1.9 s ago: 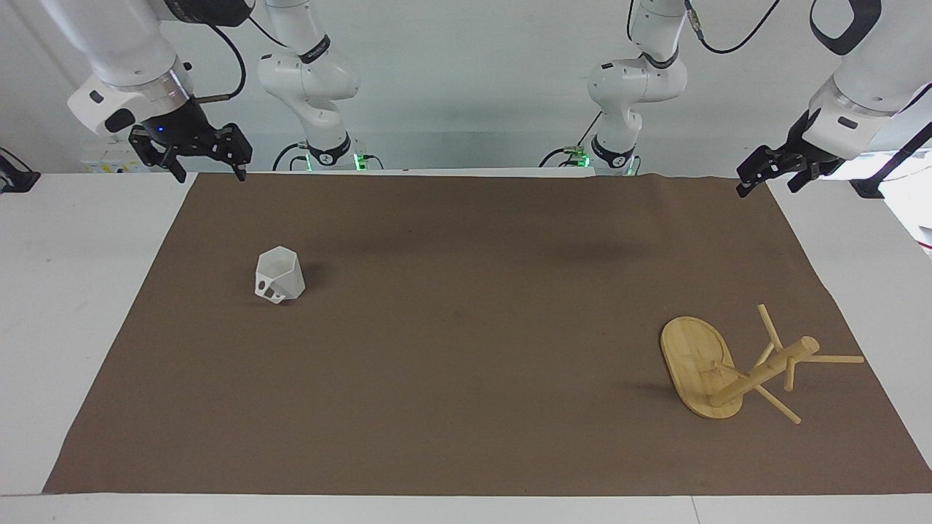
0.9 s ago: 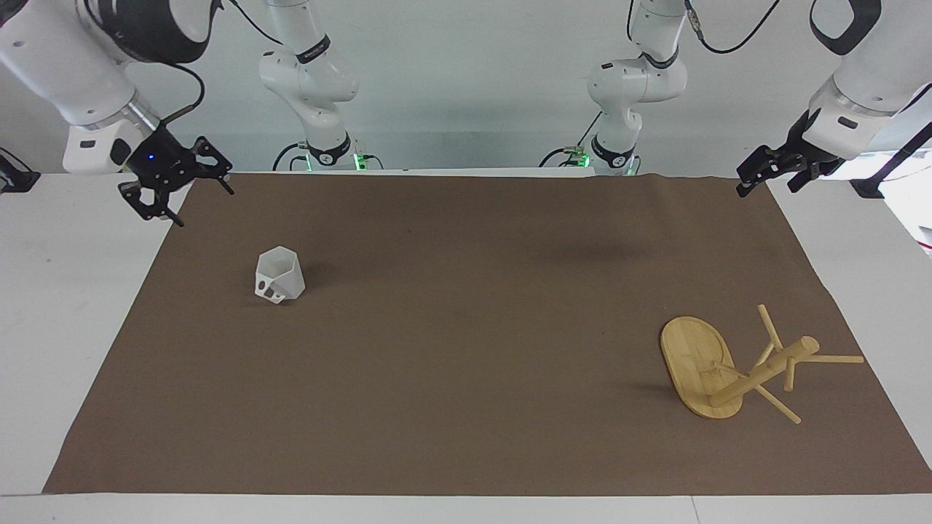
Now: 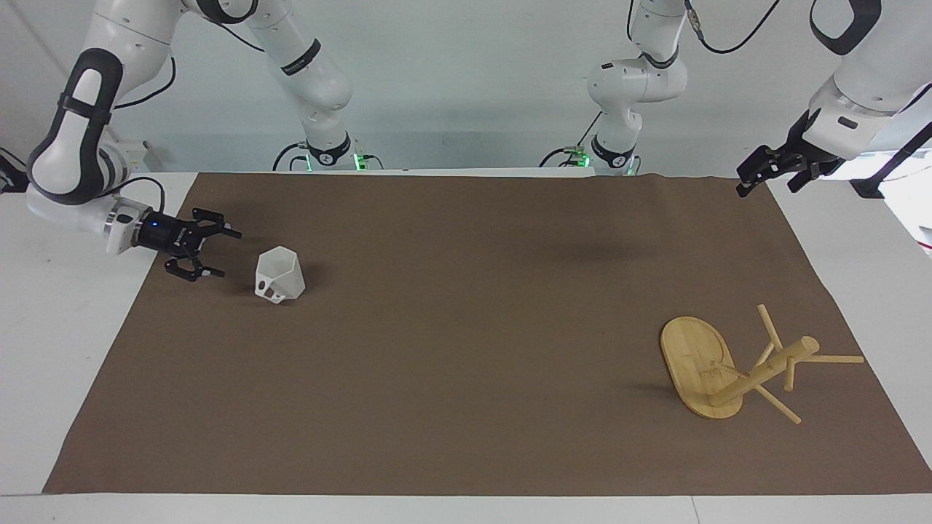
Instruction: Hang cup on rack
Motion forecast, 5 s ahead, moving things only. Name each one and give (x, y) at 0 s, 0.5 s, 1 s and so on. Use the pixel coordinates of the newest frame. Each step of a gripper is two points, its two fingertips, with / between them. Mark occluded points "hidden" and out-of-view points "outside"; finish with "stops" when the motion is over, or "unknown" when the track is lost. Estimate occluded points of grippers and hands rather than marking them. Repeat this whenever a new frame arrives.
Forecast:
white faceted cup: (280, 275) (280, 275) (280, 275) (280, 275) (280, 275) (282, 275) (290, 275) (347, 281) (460, 266) (530, 240) (546, 233)
robot's left gripper: (744, 192)/(792, 187) (744, 192)/(792, 187) (744, 192)/(792, 187) (744, 192)/(792, 187) (744, 192)/(792, 187) (744, 192)/(792, 187) (744, 192)/(792, 187) (738, 186)/(785, 181) (686, 201)/(734, 194) (595, 217)/(640, 208) (562, 214)/(604, 206)
robot's right gripper: (228, 275)/(244, 239) (251, 278)/(266, 243) (262, 287)/(278, 253) (270, 289)/(285, 255) (275, 292)/(290, 258) (282, 292)/(297, 259) (296, 291)/(306, 263) (355, 297)/(359, 266) (469, 290)/(473, 256) (532, 260)/(536, 227) (550, 252)/(555, 218)

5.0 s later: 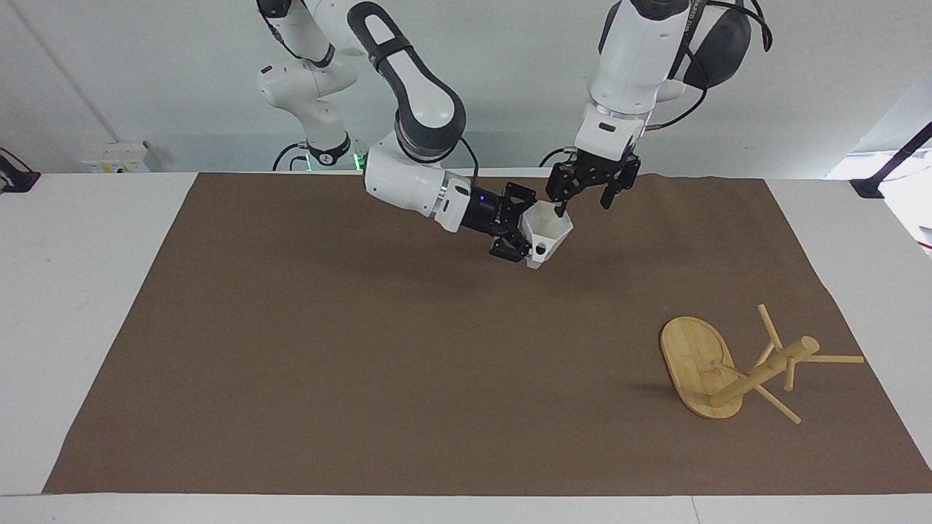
white faceted cup: (546, 233) (548, 233) (549, 232) (565, 242) (615, 284) (663, 332) (678, 355) (685, 357) (695, 360) (705, 364) (710, 374)
robot's left gripper: (562, 214)/(604, 206) (560, 230)/(589, 224) (564, 228)/(565, 228) (571, 230)/(573, 230) (636, 287)/(638, 286) (674, 323)/(674, 323) (679, 345)/(680, 344) (687, 346)/(687, 345) (694, 347)/(695, 346) (709, 347)/(710, 346) (704, 348)/(708, 338)
robot's right gripper: (550, 252)/(555, 218) (552, 251)/(557, 217) (555, 248)/(559, 215) (547, 255)/(554, 214) (493, 278)/(501, 233) (369, 296)/(378, 253) (312, 302)/(325, 259) (257, 293)/(287, 251) (198, 248)/(248, 221) (186, 189)/(241, 181) (187, 177)/(240, 173)

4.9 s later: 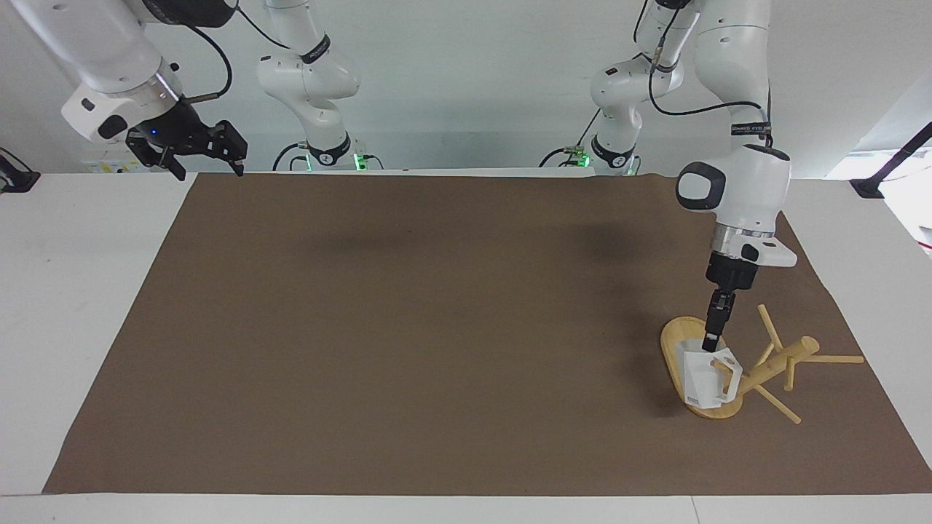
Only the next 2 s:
robot's left gripper: (712, 349)/(713, 344) (701, 314)/(715, 295) (720, 250)/(756, 234) (728, 204)/(777, 201) (724, 202)/(775, 202)

